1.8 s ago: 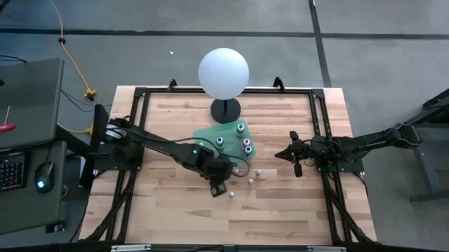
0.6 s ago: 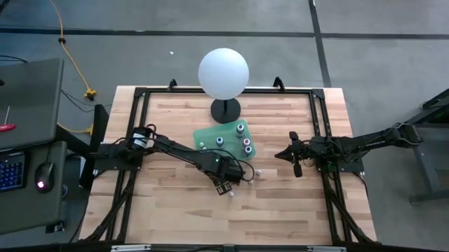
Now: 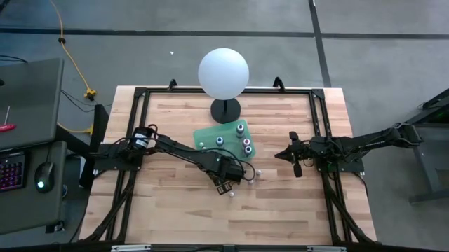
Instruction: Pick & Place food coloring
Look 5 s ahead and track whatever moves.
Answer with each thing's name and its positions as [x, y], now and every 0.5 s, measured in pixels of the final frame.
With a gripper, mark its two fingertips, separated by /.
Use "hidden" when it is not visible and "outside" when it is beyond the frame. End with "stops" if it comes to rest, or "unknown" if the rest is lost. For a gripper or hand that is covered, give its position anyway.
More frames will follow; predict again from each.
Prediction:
small food coloring bottle: hidden hidden hidden hidden hidden hidden hidden hidden [277, 120] [258, 123] [234, 125]
robot's left gripper: [217, 170]/[220, 176] [215, 173]/[218, 179] [216, 175]/[218, 179] [217, 177]/[217, 179] [222, 173]/[222, 174] [234, 165]/[235, 166] [241, 151]/[242, 153] [251, 129]/[252, 130] [274, 116]/[274, 118] [278, 116]/[278, 117] [235, 109]/[235, 110]

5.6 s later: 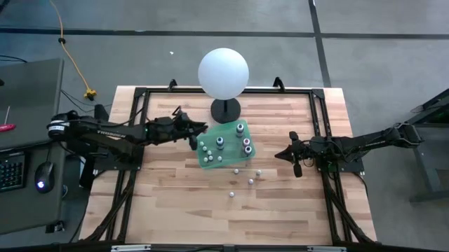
small food coloring bottle: [206, 129] [202, 130] [200, 132] [199, 133] [199, 134] [204, 137] [207, 141] stops
robot's left gripper: [207, 124]/[208, 125] [201, 124]/[202, 125] [202, 128]/[202, 130] [201, 128]/[202, 130] [201, 131]/[201, 132] [200, 130]/[202, 133] [203, 129]/[204, 132] [214, 134]/[213, 138] [217, 164]/[216, 168] [214, 173]/[214, 178] [230, 190]/[229, 195]

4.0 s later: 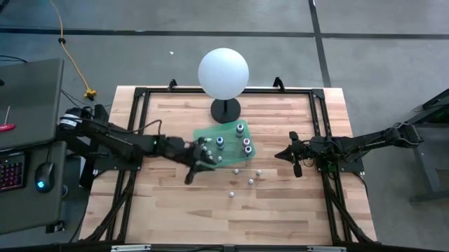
robot's left gripper: [217, 164]/[216, 168] [214, 173]/[214, 178] [230, 190]/[229, 195] [231, 187]/[230, 198] [230, 187]/[230, 198] [232, 188]/[232, 198] stops

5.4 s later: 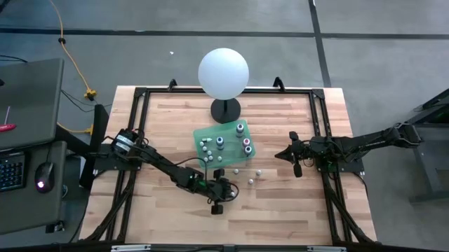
small food coloring bottle: [232, 194] [234, 176] hidden hidden hidden [234, 148] [234, 149] [233, 151] stops
robot's left gripper: [233, 193]/[233, 196] [237, 186]/[237, 188] [224, 148]/[226, 149] [220, 144]/[221, 146] [229, 152]/[229, 154] [233, 147]/[234, 149] [233, 149]/[234, 151] [233, 151]/[234, 153] stops

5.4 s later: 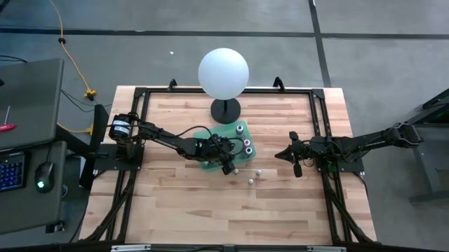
robot's left gripper: [231, 150]/[234, 156] [233, 150]/[236, 156] [235, 150]/[238, 155] [239, 145]/[241, 152] [239, 139]/[242, 145] [237, 160]/[238, 168] [226, 182]/[226, 191] [206, 169]/[206, 172] [186, 148]/[186, 148] [184, 143]/[184, 143] [178, 143]/[178, 143]

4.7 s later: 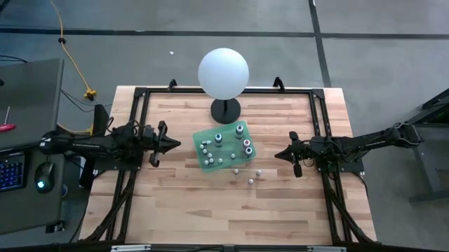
robot's right gripper: [275, 156]/[275, 156] [275, 156]/[275, 156] [275, 156]/[275, 156] [275, 156]/[275, 156] [275, 154]/[275, 154] [278, 157]/[278, 157] [277, 149]/[277, 147] [270, 168]/[270, 161] [262, 179]/[261, 168] [259, 179]/[259, 169] [258, 177]/[259, 169]

